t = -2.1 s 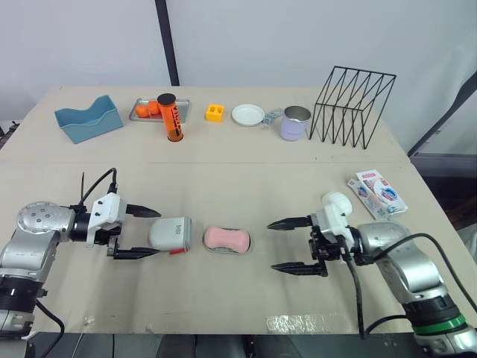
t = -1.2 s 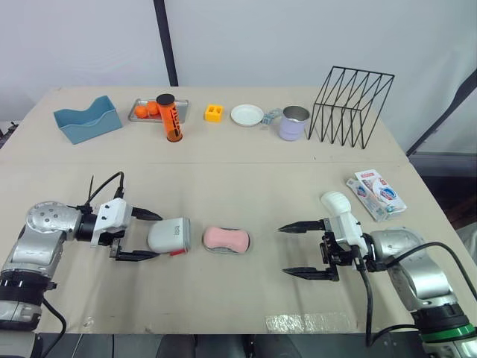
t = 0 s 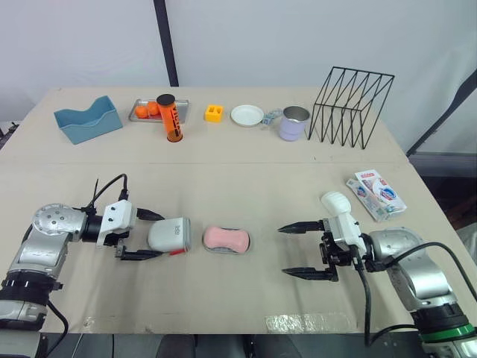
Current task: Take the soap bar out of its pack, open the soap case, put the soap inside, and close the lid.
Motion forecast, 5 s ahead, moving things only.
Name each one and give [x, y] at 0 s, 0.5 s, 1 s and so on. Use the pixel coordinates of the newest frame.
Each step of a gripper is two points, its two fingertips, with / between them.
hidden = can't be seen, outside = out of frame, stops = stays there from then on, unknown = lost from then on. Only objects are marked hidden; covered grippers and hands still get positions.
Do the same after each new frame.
grey soap case with red strap: [170, 234] [170, 234] [171, 233] [172, 237] [173, 242] [174, 244] [174, 244] [174, 244] [177, 238] [197, 236] [204, 238]
pink soap bar in grey tray: [227, 239] [227, 239] [227, 239] [227, 239] [227, 239] [227, 239] [227, 239] [227, 239] [250, 236] [249, 234] [241, 239]
left gripper: [165, 219]/[163, 253] [166, 219]/[164, 253] [166, 219]/[165, 250] [168, 222]/[166, 254] [170, 225]/[167, 259] [171, 226]/[167, 261] [171, 227]/[167, 261] [171, 227]/[167, 261] [174, 222]/[171, 256] [192, 219]/[190, 253] [201, 221]/[198, 254]
right gripper: [277, 230]/[281, 270] [277, 229]/[281, 269] [277, 228]/[280, 269] [258, 226]/[259, 264] [235, 224]/[233, 258] [229, 224]/[226, 258] [229, 226]/[226, 255] [229, 227]/[226, 253] [253, 226]/[252, 251] [251, 222]/[252, 248] [245, 227]/[245, 254]

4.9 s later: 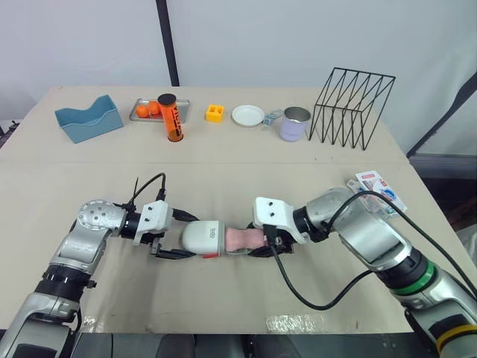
grey soap case with red strap: [203, 238] [208, 237] [211, 236] [212, 238] [212, 237] [213, 237] [214, 236] [214, 236] [215, 235] [216, 233] [218, 232]
pink soap bar in grey tray: [243, 239] [233, 236] [227, 236] [227, 239] [227, 238] [227, 238] [222, 237] [218, 236] [218, 235] [220, 233] [222, 232]
left gripper: [200, 221]/[197, 254] [204, 220]/[201, 254] [208, 220]/[205, 253] [209, 221]/[205, 254] [209, 220]/[206, 253] [210, 220]/[206, 252] [211, 220]/[207, 251] [211, 219]/[207, 251] [211, 219]/[208, 250] [212, 217]/[210, 249] [213, 216]/[212, 248]
right gripper: [247, 227]/[247, 254] [236, 225]/[236, 251] [233, 225]/[233, 250] [242, 221]/[243, 254] [262, 222]/[262, 246] [255, 231]/[255, 241] [246, 235]/[246, 239] [241, 235]/[241, 239] [243, 233]/[243, 237] [249, 229]/[249, 232] [256, 225]/[256, 227]

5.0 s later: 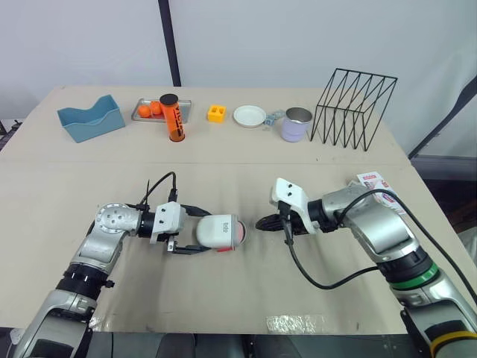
grey soap case with red strap: [218, 232] [220, 229] [225, 223] stops
pink soap bar in grey tray: [222, 232] [225, 229] [229, 222] stops
left gripper: [213, 216]/[212, 248] [216, 212]/[216, 245] [220, 206]/[220, 240] [221, 205]/[222, 238] stops
right gripper: [256, 225]/[256, 227] [266, 223]/[259, 234] [259, 222]/[255, 227] [255, 223]/[251, 226] [252, 225]/[247, 228] [253, 226]/[248, 229] [244, 226]/[238, 228] [236, 224]/[230, 223] [233, 225]/[226, 224] [233, 225]/[227, 224] [234, 225]/[230, 225]

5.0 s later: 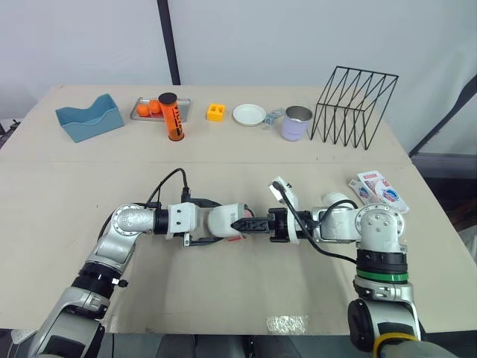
grey soap case with red strap: [228, 222] [229, 222] [231, 223] [233, 223] [238, 212] [245, 219] stops
pink soap bar in grey tray: [232, 222] [233, 222] [235, 222] [237, 222] [241, 210] [248, 218] [247, 217] stops
left gripper: [223, 206]/[224, 238] [223, 207]/[224, 239] [216, 208]/[218, 239] [209, 209]/[211, 239] [207, 201]/[212, 226] [227, 191]/[232, 219] [242, 203]/[247, 233] [246, 202]/[250, 232] [247, 203]/[251, 230] stops
right gripper: [234, 225]/[230, 225] [235, 226]/[231, 226] [238, 225]/[234, 228] [242, 225]/[237, 230] [250, 204]/[243, 221] [255, 204]/[252, 229] [249, 204]/[250, 227] [247, 203]/[248, 227] [246, 202]/[248, 226] [248, 201]/[249, 227] [252, 198]/[253, 236]

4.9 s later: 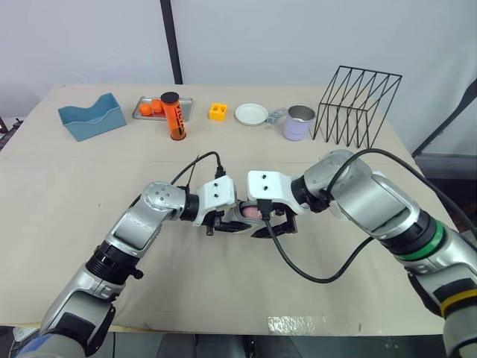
grey soap case with red strap: [244, 216] [236, 218] [229, 220] [225, 224] [226, 229] [227, 234] [231, 237] stops
pink soap bar in grey tray: [246, 215] [238, 217] [230, 219] [226, 222] [227, 227] [228, 232] [231, 235] [236, 235] stops
white rounded soap case lid: [336, 204] [336, 204] [336, 204] [336, 204] [336, 204] [336, 204] [336, 204] [336, 204] [337, 204] [337, 204] [325, 201]
left gripper: [249, 205]/[252, 226] [240, 206]/[244, 228] [231, 207]/[235, 230] [226, 210]/[231, 233] [227, 215]/[231, 239] [228, 220]/[232, 244] [231, 222]/[235, 247] [236, 223]/[239, 248] stops
right gripper: [248, 198]/[250, 236] [265, 200]/[263, 237] [282, 202]/[276, 237] [300, 201]/[289, 232] [320, 195]/[303, 220] [340, 189]/[317, 208] [346, 189]/[321, 206] [343, 191]/[319, 209] [342, 192]/[320, 208] [340, 195]/[325, 207] [327, 190]/[313, 207]

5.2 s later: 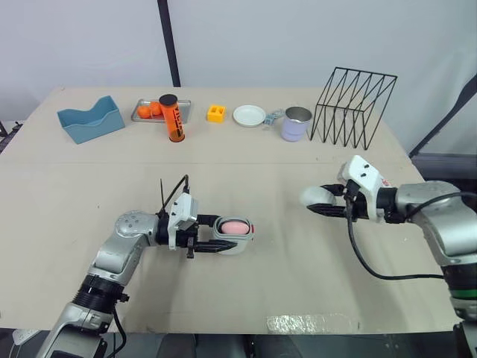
white rounded soap case lid: [317, 198] [283, 200] [261, 208] [247, 220] [238, 227] stops
right gripper: [318, 187]/[306, 207] [280, 186]/[274, 212] [256, 192]/[254, 222] [243, 205]/[240, 233] [233, 212]/[231, 241] stops

